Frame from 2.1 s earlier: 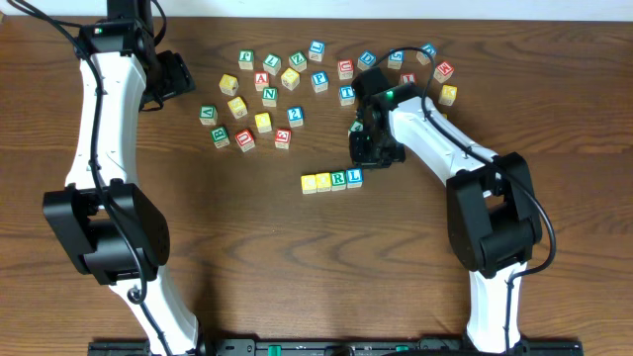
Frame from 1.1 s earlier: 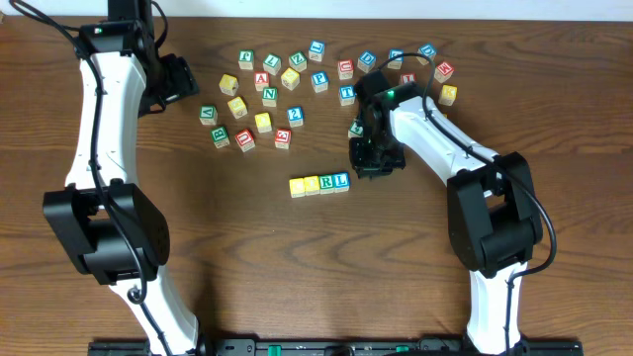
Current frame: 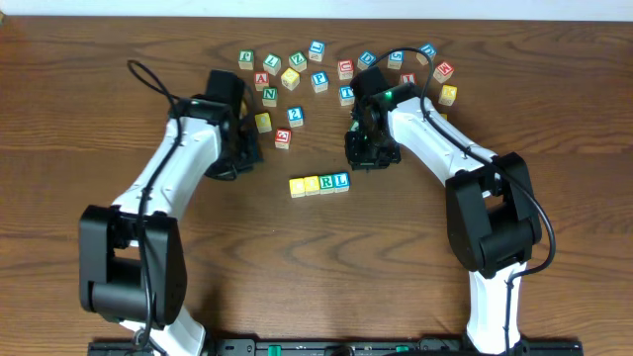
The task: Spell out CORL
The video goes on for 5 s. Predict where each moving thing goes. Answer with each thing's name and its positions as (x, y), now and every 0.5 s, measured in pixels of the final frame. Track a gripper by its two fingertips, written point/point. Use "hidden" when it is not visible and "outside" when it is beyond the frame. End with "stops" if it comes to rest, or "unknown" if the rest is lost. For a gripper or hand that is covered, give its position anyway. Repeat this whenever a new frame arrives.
robot's left gripper: (244, 165)/(246, 165) (272, 180)/(273, 180) (283, 181)/(285, 180) (290, 180)/(291, 180) (289, 179)/(291, 179) (236, 155)/(238, 154) (146, 130)/(194, 110) stops
robot's right gripper: (355, 167)/(363, 167) (354, 169)/(364, 169) (352, 175)/(361, 175) (353, 177)/(362, 177) (358, 181)/(361, 181) (381, 152)/(395, 154) (424, 109)/(478, 112) (442, 103)/(502, 106) (446, 92)/(506, 93) (486, 156)/(549, 156) (463, 195)/(519, 193)

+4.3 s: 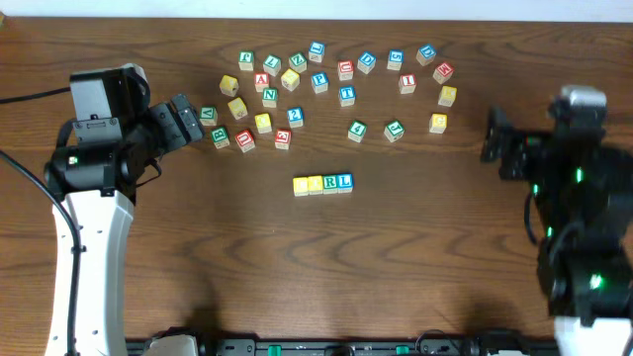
robot's left gripper: (146, 131)/(194, 111) (146, 130)/(194, 111) (146, 130)/(194, 111) (146, 130)/(194, 111) (146, 131)/(194, 112) (129, 86)/(186, 80) (144, 164)/(202, 167) (152, 194)/(208, 195) stops
robot's right gripper: (491, 111)/(556, 112) (468, 191)/(526, 189) (457, 202)/(511, 199) stops

